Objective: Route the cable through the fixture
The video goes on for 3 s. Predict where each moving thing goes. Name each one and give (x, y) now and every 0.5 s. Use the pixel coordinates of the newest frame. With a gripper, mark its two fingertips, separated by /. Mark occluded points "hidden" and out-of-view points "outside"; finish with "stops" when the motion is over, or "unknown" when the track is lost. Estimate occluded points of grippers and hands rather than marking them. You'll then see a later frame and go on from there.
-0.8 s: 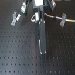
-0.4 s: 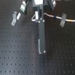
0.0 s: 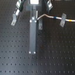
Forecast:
white cable with colored bands: (51, 17) (51, 18) (51, 18) (51, 18) (52, 18) (52, 19) (52, 20)
robot gripper: (35, 22)/(36, 21) (34, 22)/(35, 22) (33, 21)/(34, 21) (33, 21)/(34, 21) (33, 21)/(34, 21) stops

